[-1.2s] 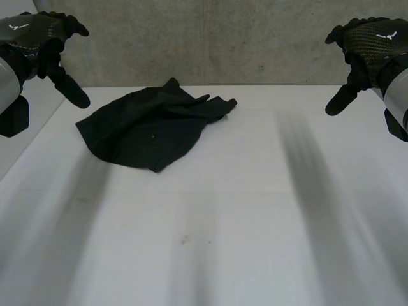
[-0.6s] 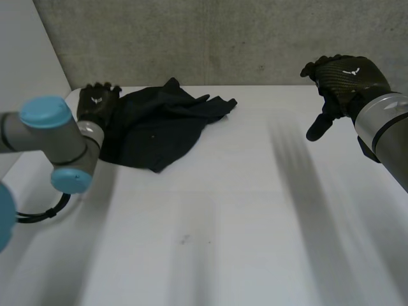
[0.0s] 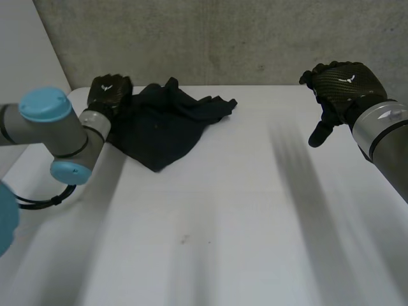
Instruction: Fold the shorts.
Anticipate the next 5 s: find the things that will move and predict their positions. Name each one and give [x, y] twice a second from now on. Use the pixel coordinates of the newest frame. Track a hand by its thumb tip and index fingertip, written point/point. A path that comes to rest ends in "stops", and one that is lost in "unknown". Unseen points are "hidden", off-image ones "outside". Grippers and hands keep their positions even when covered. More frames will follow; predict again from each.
dark shorts: [159, 124] [204, 154] [220, 189] [205, 170] [169, 122] [174, 157] [181, 182] [193, 167] [205, 153] [228, 173] [227, 173]
left robot hand: [127, 112]/[131, 95] [187, 137]/[199, 100] [166, 172]/[174, 121] [155, 155]/[159, 125] [166, 65]/[172, 42] [160, 88]/[168, 66] [166, 111]/[176, 89] [216, 134]/[236, 106] [266, 158]/[295, 123] [232, 238]/[268, 184] [164, 248]/[177, 194]
right robot hand: [312, 144]/[301, 82] [316, 135]/[304, 71] [313, 141]/[300, 78] [311, 146]/[296, 84] [310, 137]/[293, 74] [296, 176]/[278, 119] [287, 208]/[268, 154] [297, 206]/[281, 152] [307, 205]/[294, 150] [307, 202]/[292, 156] [294, 209]/[272, 180]

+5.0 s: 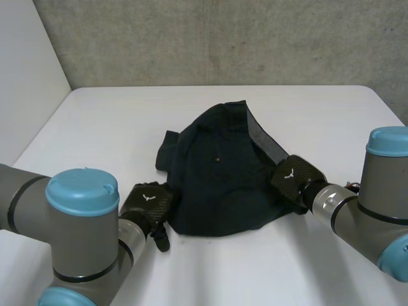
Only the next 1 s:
dark shorts: [227, 173] [223, 159] [217, 171]
left robot hand: [164, 248]/[177, 194] [176, 212]/[182, 189] [162, 153]/[170, 131]
right robot hand: [294, 209]/[272, 180] [293, 164]/[281, 141] [298, 225]/[266, 167]

